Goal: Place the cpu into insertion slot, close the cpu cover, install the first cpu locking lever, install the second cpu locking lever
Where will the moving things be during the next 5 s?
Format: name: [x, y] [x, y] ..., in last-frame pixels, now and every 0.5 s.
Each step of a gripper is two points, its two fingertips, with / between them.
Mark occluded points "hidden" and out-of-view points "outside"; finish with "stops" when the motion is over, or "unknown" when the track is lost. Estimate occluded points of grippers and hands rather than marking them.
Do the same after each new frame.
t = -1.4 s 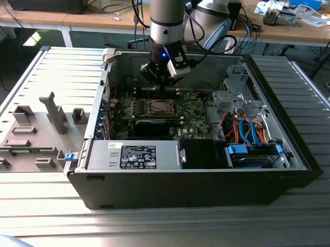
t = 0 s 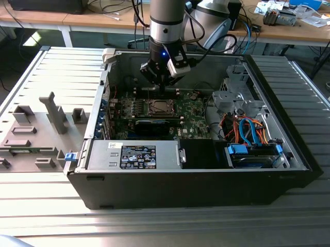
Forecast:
gripper: [162, 94]/[162, 94] [162, 94]/[162, 94] [162, 94]/[162, 94] [160, 94]/[160, 94] [158, 94]/[158, 93] [158, 94]/[158, 93] [157, 93]/[157, 93] [156, 93]/[156, 93] [156, 93]/[156, 93] [155, 93]/[155, 93] [153, 93]/[153, 93]

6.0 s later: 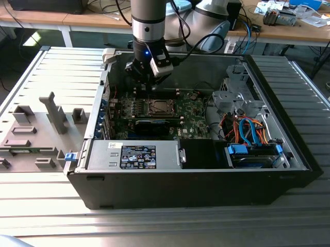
gripper: [149, 93]/[149, 93] [148, 93]/[147, 93] [146, 94]/[146, 94] [144, 94]/[144, 94] [143, 94]/[143, 94] [141, 94]/[141, 94] [139, 94]/[139, 94] [138, 94]/[138, 94] [137, 94]/[136, 94] stops

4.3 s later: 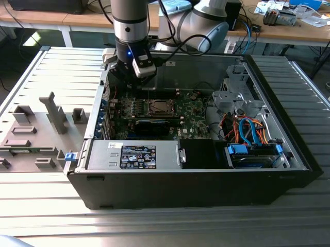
gripper: [136, 94]/[136, 94] [135, 94]/[135, 94] [134, 94]/[134, 94] [133, 94]/[133, 94] [133, 94]/[133, 94] [135, 94]/[135, 94] [137, 94]/[137, 94] [137, 92]/[137, 91] [138, 89]/[138, 89] [139, 88]/[139, 88] [140, 87]/[140, 87]

